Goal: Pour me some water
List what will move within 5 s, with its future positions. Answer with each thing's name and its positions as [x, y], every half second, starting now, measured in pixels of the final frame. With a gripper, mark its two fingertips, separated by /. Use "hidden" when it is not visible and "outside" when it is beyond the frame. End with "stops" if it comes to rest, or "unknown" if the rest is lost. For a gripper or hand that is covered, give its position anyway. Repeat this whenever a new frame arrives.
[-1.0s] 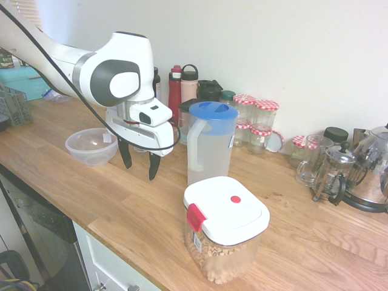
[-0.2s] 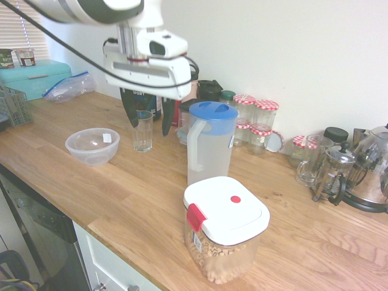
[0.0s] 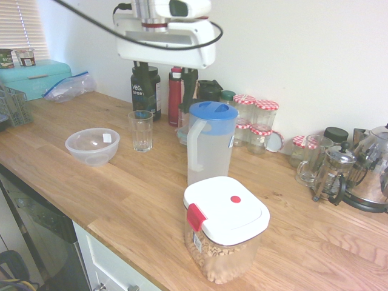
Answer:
translucent pitcher with blue lid: [210, 146] [210, 146] [210, 146] [210, 146] [208, 146] [194, 131] [177, 115] [161, 99] [147, 104] [151, 117] [156, 130]
gripper: [190, 109]/[159, 103] [214, 136]/[185, 128] [219, 154]/[191, 145] [209, 148]/[189, 142] [201, 144]/[191, 141] [199, 144]/[196, 143] [201, 115]/[197, 114] [170, 90]/[166, 91] [156, 87]/[152, 88] [158, 96]/[154, 97] [159, 108]/[155, 109]

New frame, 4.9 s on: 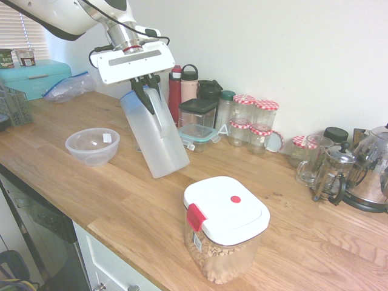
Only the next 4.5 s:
translucent pitcher with blue lid: [155, 130] [159, 129] [162, 128] [165, 126] [167, 125] [166, 121] [163, 102] [184, 98] [210, 126] [225, 141]
gripper: [158, 108]/[155, 109] [161, 106]/[158, 107] [160, 106]/[157, 107] [167, 104]/[164, 105] [166, 97]/[163, 99] [167, 94]/[164, 95] [165, 73]/[161, 74] [191, 82]/[187, 82] [206, 119]/[203, 118] [217, 135]/[214, 134]

